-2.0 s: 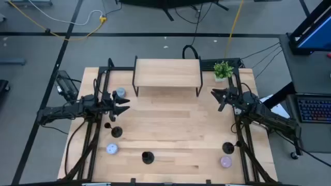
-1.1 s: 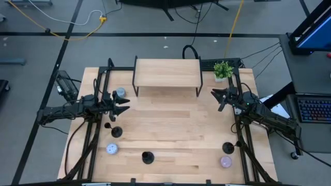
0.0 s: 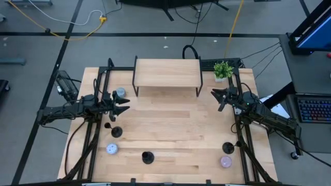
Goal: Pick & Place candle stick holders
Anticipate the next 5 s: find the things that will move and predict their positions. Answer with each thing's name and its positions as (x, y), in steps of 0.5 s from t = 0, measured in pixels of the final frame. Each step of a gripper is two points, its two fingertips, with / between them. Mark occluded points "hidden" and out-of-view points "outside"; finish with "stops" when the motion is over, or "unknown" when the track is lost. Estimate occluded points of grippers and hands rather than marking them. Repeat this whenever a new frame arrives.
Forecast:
robot's left gripper: (130, 101)/(130, 107) (130, 101)/(130, 107) (130, 101)/(130, 107) (130, 101)/(130, 107) (127, 94)/(127, 99) (124, 87)/(126, 93) (115, 85)/(120, 90) (116, 86)/(121, 91) (113, 83)/(121, 90) (113, 83)/(121, 92) (114, 86)/(122, 94)

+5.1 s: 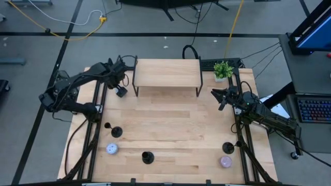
robot's left gripper: (113, 85)/(121, 93) (113, 86)/(122, 92) (117, 88)/(126, 93) (117, 90)/(126, 95) (114, 88)/(123, 94) (113, 87)/(122, 93) (111, 90)/(121, 96) (112, 90)/(121, 95) (113, 91)/(121, 95) (112, 93)/(119, 98) (113, 91)/(121, 95)

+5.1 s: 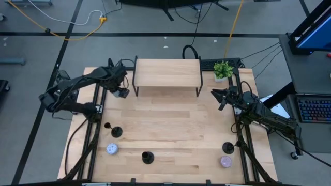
blue candle jar: (117, 93) hidden hidden (124, 95) (124, 95) (124, 95) (125, 95) (125, 95) (125, 95) (125, 96) (124, 100)
robot's left gripper: (114, 91)/(122, 95) (115, 92)/(124, 96) (117, 97)/(124, 100) (120, 94)/(126, 96) (122, 89)/(131, 94) (118, 90)/(128, 94) (122, 91)/(131, 96) (120, 94)/(129, 99) (123, 94)/(130, 97) (120, 96)/(128, 100) (120, 101)/(128, 105)

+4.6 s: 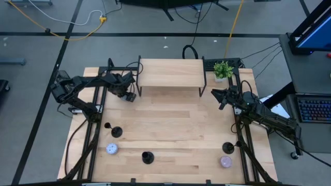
blue candle jar: (125, 96) (124, 101) (123, 92) (125, 81) (139, 66) (146, 60) (147, 63) (148, 65) stops
robot's left gripper: (120, 97)/(128, 101) (120, 101)/(127, 105) (117, 97)/(125, 100) (126, 77)/(134, 80) (141, 58)/(149, 63) (143, 57)/(152, 61) (145, 62)/(153, 66) (145, 63)/(153, 68) (144, 65)/(152, 70) (143, 64)/(153, 69) (143, 59)/(153, 64)

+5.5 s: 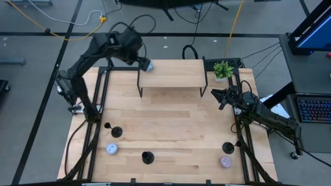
robot's left gripper: (137, 61)/(148, 66) (142, 89)/(151, 97) (139, 112)/(147, 122) (117, 142)/(127, 153) (97, 150)/(110, 157) (101, 147)/(114, 150) (104, 147)/(116, 149) (106, 146)/(118, 148) (109, 148)/(120, 150) (110, 150)/(119, 151) (111, 152)/(121, 153)

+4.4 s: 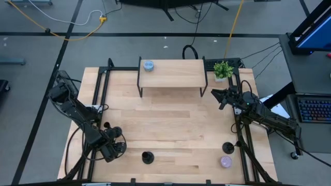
pale blue patterned candle jar: hidden hidden (123, 153) hidden hidden hidden hidden (147, 77) (148, 79) stops
robot's left gripper: (109, 149)/(119, 150) (110, 151)/(120, 152) (119, 156)/(128, 157) (129, 145)/(138, 148) (137, 122)/(145, 127) (144, 94)/(152, 99) (148, 78)/(157, 81) (145, 71)/(154, 74) (144, 75)/(153, 79) stops

